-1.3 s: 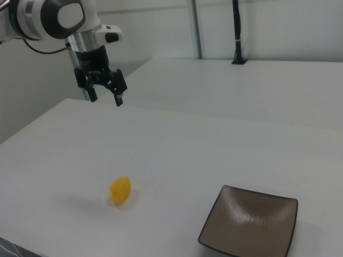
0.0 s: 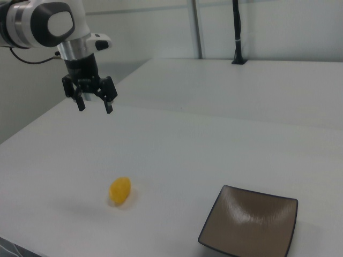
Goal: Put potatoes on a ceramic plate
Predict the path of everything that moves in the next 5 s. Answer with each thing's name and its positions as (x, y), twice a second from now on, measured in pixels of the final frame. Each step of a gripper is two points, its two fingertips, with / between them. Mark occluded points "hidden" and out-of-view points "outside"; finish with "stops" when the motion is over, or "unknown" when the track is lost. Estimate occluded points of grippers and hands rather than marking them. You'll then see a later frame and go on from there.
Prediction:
yellow potato: (120, 191) (120, 191) (120, 191) (120, 191) (119, 191) (118, 191) (122, 178) (127, 160) (160, 171) (196, 183) (231, 195)
gripper: (109, 112)/(84, 110) (109, 139)/(84, 136) (114, 158)/(90, 156) (122, 174)/(99, 172) (128, 183)/(106, 182) (129, 192)/(109, 193) (130, 191)/(114, 191) (139, 164)/(122, 164) (171, 152)/(152, 152) (204, 170)/(182, 169) (245, 200)/(223, 200)

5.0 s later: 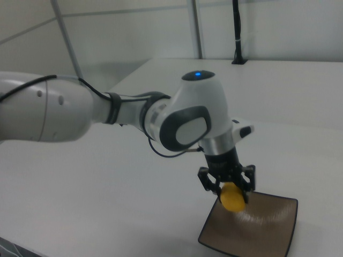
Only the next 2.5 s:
yellow potato: (232, 195) (238, 204) (244, 213) (249, 220) stops
gripper: (246, 201)/(224, 201) (260, 223)/(238, 222) (266, 217)/(233, 217) (241, 165)/(207, 165) (174, 113)/(142, 108) (110, 95)/(85, 90)

